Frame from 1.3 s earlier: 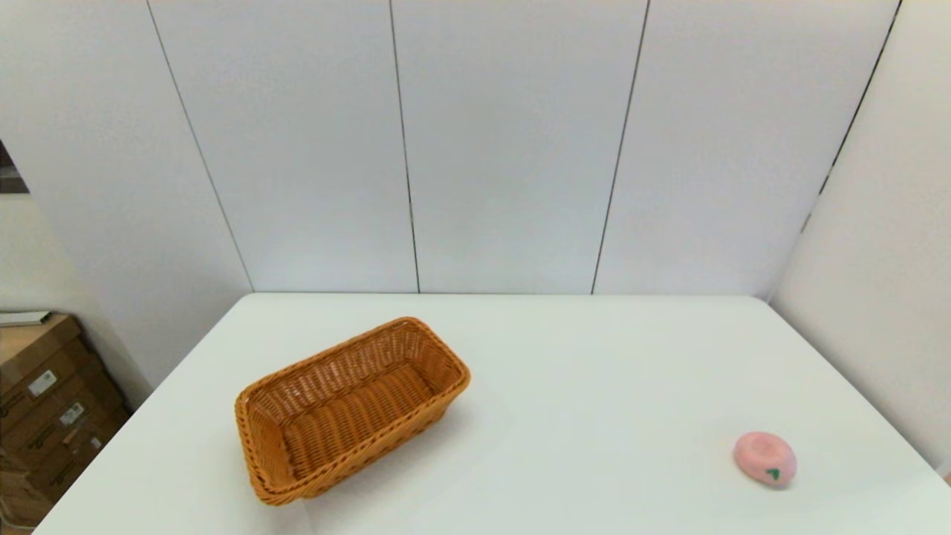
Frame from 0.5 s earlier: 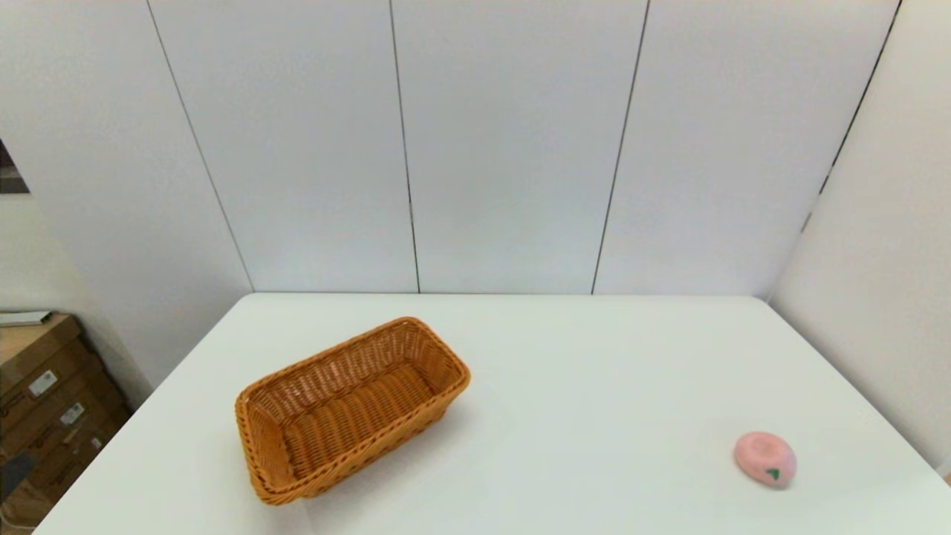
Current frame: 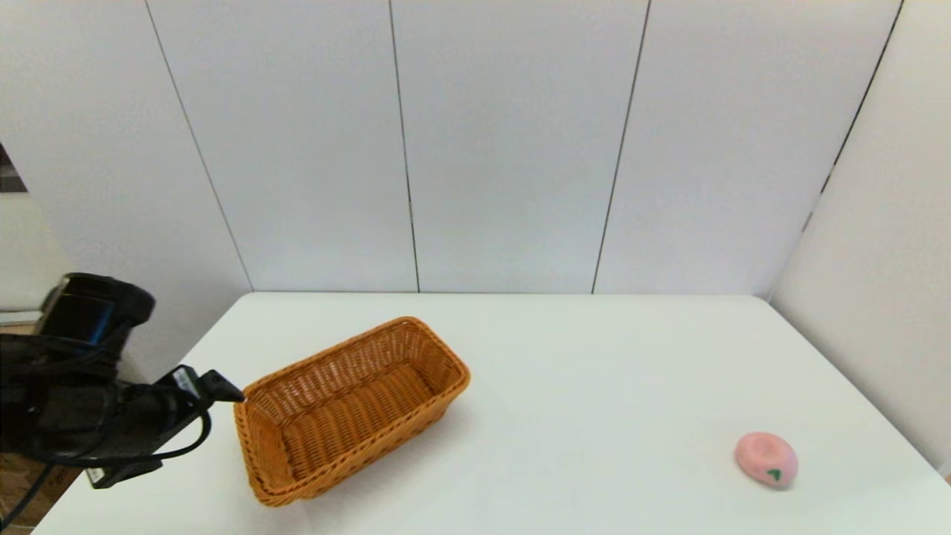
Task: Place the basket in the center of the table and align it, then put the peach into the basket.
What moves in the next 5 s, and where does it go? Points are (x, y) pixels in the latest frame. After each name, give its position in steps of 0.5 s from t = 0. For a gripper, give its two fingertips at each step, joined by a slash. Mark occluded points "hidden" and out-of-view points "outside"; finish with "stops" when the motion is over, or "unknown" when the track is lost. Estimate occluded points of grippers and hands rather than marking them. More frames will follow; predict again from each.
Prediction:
brown wicker basket: (351, 412) (352, 407) (353, 403) (361, 393) (395, 361) (483, 351) (526, 398) (527, 417) (526, 430) (533, 436) (535, 437)
left gripper: (245, 398)/(162, 465) (260, 413)/(203, 458) (275, 428)/(245, 450) (293, 432)/(284, 437) (321, 392)/(314, 398) (389, 369)/(381, 375) (425, 395)/(416, 400) (432, 410)/(423, 414) (435, 421)/(426, 425) (440, 426)/(431, 431) (449, 425)/(432, 429)

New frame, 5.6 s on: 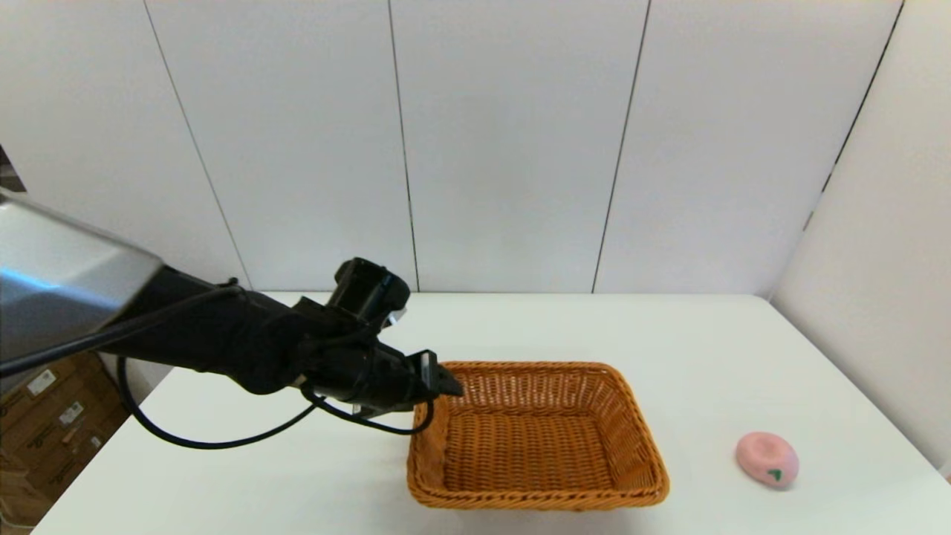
left gripper: (464, 391)/(444, 394) (368, 268)/(312, 295) outside outside outside outside outside outside outside outside outside
right gripper: outside outside outside outside outside outside (870, 513)/(929, 508) (750, 451)/(811, 440) (743, 443)/(804, 434) (759, 455)/(806, 444) (773, 458)/(796, 446)

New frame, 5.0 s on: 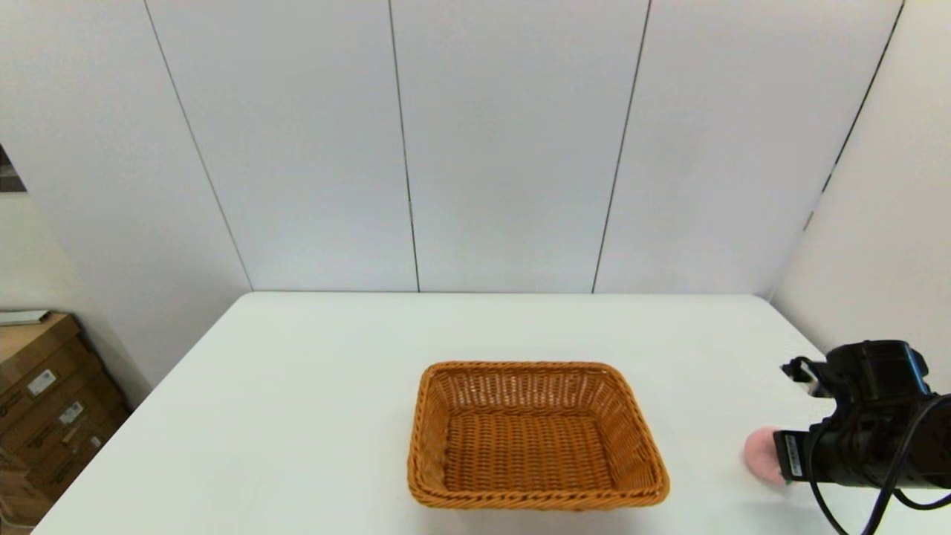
pink peach: (773, 456) (726, 370) (604, 410) (551, 428) (525, 457) (528, 440) stops
right gripper: (773, 458)/(796, 446) (728, 370)/(751, 365) (608, 412)/(628, 401) (552, 423)/(572, 410) (524, 429)/(551, 407) (566, 370)/(614, 341) (838, 375)/(907, 351) outside outside outside outside

